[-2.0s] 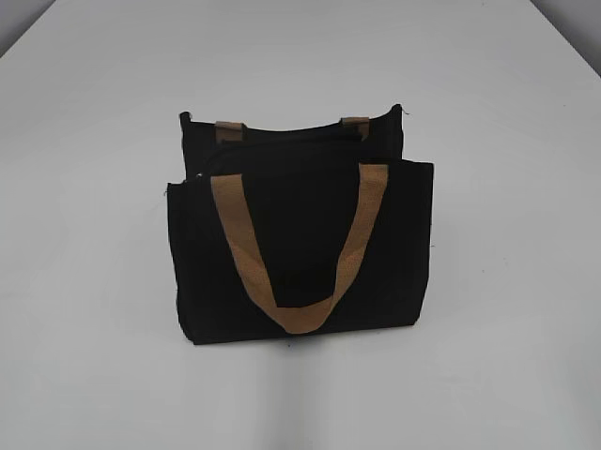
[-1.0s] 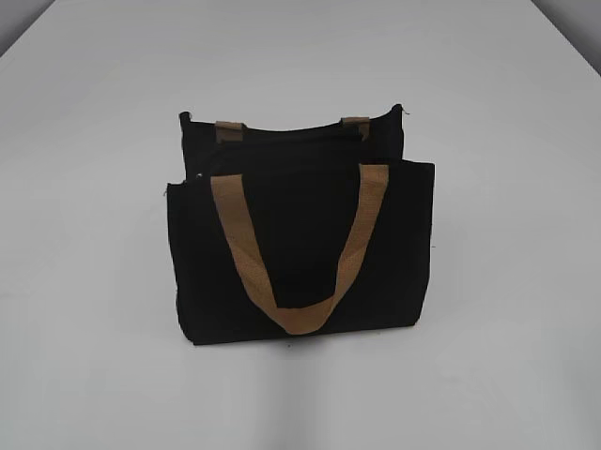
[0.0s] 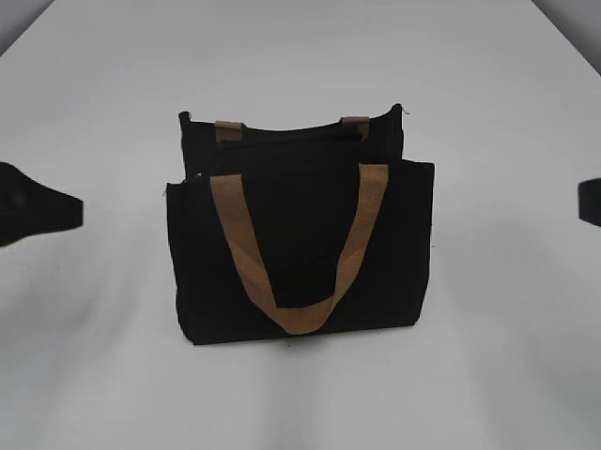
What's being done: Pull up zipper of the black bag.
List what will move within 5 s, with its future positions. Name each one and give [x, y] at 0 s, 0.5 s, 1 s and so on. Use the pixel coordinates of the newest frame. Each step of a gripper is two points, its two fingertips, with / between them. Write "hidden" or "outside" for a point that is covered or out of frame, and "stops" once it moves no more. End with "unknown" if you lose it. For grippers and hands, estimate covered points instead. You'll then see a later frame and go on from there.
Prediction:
robot's left gripper: [42, 213]/[76, 214] [129, 251]/[161, 260] [162, 252]/[189, 264] [193, 240]/[204, 244] [202, 206]/[202, 206] [165, 244]/[165, 244] [114, 255]/[145, 259] [118, 285]/[146, 291] [124, 277]/[150, 272] [125, 241]/[140, 230] [151, 249]/[163, 258]
robot's right gripper: [592, 209]/outside [498, 198]/[552, 170] [494, 200]/[547, 168] [494, 188]/[548, 156] [504, 118]/[552, 79] [509, 75]/[549, 44] [504, 82]/[543, 50] [499, 89]/[537, 56] [499, 89]/[537, 56] [499, 89]/[537, 56] [497, 95]/[534, 62]

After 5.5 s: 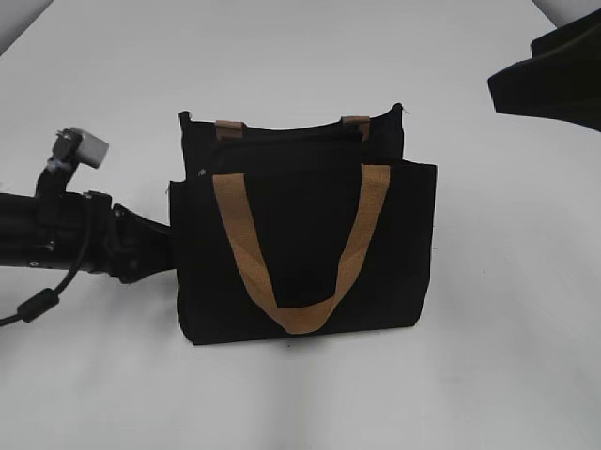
metal zipper pull with ring: [201, 175] [201, 176] [202, 176] [202, 177] [204, 179] [208, 184] [208, 186] [208, 186] [205, 184] [196, 179] [190, 170]
robot's left gripper: [184, 238]/[197, 252] [205, 234]/[213, 244] [187, 197]/[187, 197] [159, 163]/[159, 163] [176, 253]/[201, 268] [206, 271]/[211, 276] [183, 249]/[183, 249] [181, 236]/[188, 244] [204, 235]/[216, 252] [210, 244]/[210, 244] [180, 176]/[181, 176]
robot's right gripper: [496, 95]/[534, 63] [496, 96]/[533, 63] [489, 93]/[525, 57] [339, 127]/[361, 82] [293, 89]/[313, 43] [297, 98]/[317, 51] [297, 102]/[316, 56] [294, 109]/[314, 64] [294, 110]/[313, 66] [295, 109]/[314, 64] [270, 98]/[288, 52]

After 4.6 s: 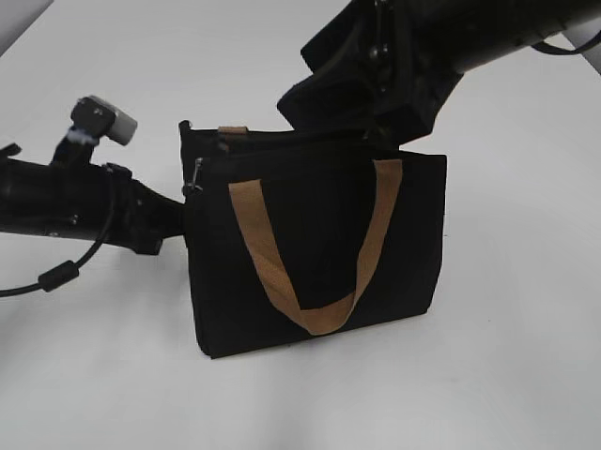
black bag with brown handles: [309, 234] [309, 234] [309, 234] [306, 233] [297, 235] [291, 236] stops
metal zipper pull with ring: [193, 178] [190, 168] [198, 166] [204, 154] [204, 148] [202, 147] [199, 153] [197, 160] [197, 158] [202, 140] [203, 149]
robot's left gripper: [200, 223]/[200, 223] [175, 169]/[176, 169] [162, 137]/[162, 137] [154, 108]/[154, 108] [146, 90]/[146, 90] [130, 99]/[130, 99] [127, 109]/[127, 109] [131, 110]/[131, 110] [131, 110]/[131, 110] [121, 112]/[121, 112] [121, 117]/[121, 117]
robot's right gripper: [291, 108]/[310, 64] [243, 130]/[257, 84] [195, 167]/[215, 128] [196, 182]/[220, 149] [200, 171]/[223, 145] [217, 165]/[219, 162] [219, 166]/[222, 161] [216, 175]/[226, 159] [222, 166]/[222, 166] [291, 129]/[291, 129] [289, 137]/[290, 136]

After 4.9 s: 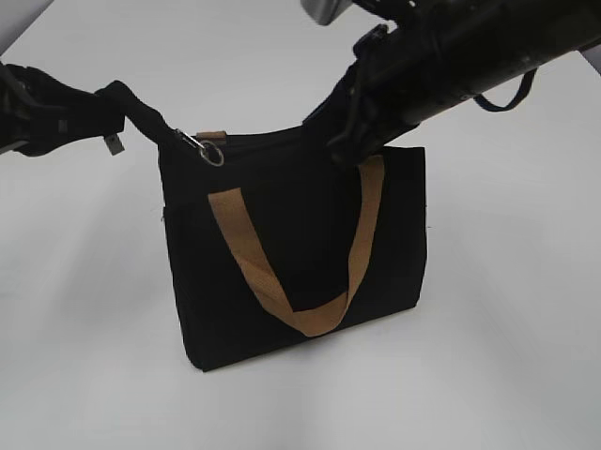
black bag with brown handles: [289, 235] [291, 235] [278, 237] stops
metal zipper pull with ring: [203, 149] [203, 148] [191, 143] [194, 151] [189, 158] [182, 162] stops
robot's left gripper: [120, 117]/[120, 117] [128, 120]/[128, 120] [115, 100]/[115, 100] [119, 104]/[119, 104] stops
robot's right gripper: [311, 134]/[311, 134] [226, 162]/[238, 134] [222, 169]/[235, 143] [217, 149]/[231, 123] [204, 140]/[217, 116] [197, 150]/[208, 124] [200, 172]/[206, 160] [207, 157]/[207, 157] [197, 166]/[205, 146] [199, 176]/[207, 156] [199, 175]/[207, 156]

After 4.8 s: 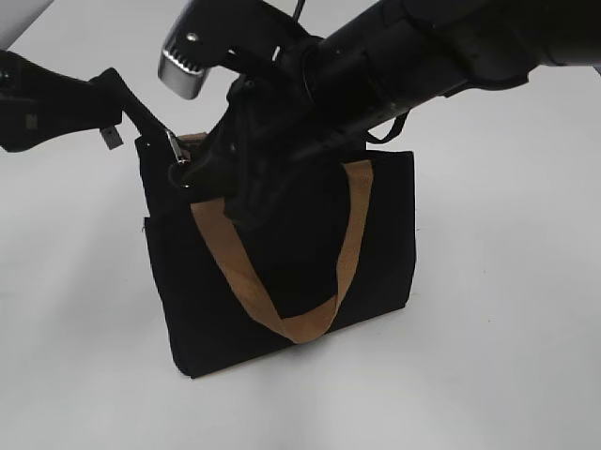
metal zipper pull with ring: [180, 162] [179, 163] [177, 164] [180, 163] [179, 159] [190, 147] [230, 136] [280, 129] [312, 138] [328, 143] [330, 145]
robot's left gripper: [118, 105]/[118, 105] [118, 105]/[118, 105] [118, 105]/[118, 105] [125, 105]/[125, 105] [125, 91]/[125, 91] [124, 104]/[124, 104] [102, 170]/[102, 170] [60, 208]/[60, 208] [52, 208]/[52, 208] [23, 251]/[54, 256] outside
robot's right gripper: [199, 175]/[207, 156] [201, 170]/[204, 161] [200, 168]/[201, 167] [197, 178]/[204, 152] [200, 169]/[202, 160] [215, 158]/[215, 158] [269, 126]/[269, 126] [317, 122]/[317, 122] [392, 105]/[392, 105] [418, 85]/[459, 67] [545, 308]/[595, 286]

